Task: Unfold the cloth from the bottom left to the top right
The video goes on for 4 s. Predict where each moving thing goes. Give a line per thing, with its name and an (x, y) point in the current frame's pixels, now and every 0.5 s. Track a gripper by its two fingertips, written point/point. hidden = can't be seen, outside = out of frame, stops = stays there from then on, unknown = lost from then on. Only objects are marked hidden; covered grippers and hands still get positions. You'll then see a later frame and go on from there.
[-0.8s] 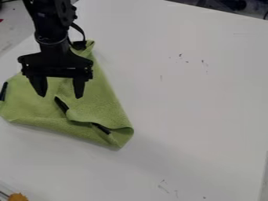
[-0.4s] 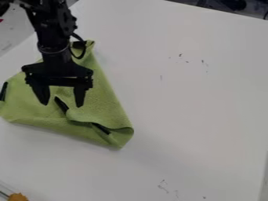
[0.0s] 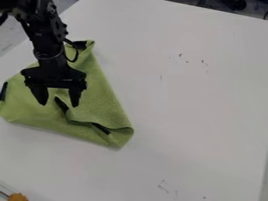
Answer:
green cloth: (70, 101) (70, 101) (70, 100) (70, 100) (72, 97) (78, 93) (82, 91) (85, 92) (87, 93)
black robot gripper: (44, 105)/(75, 107) (48, 104)/(77, 106) (54, 103)/(68, 104) (66, 94)/(70, 94) (100, 61)/(104, 61) (126, 60)/(129, 61) (147, 62)/(154, 63) (161, 66)/(178, 69) (175, 70)/(202, 75)

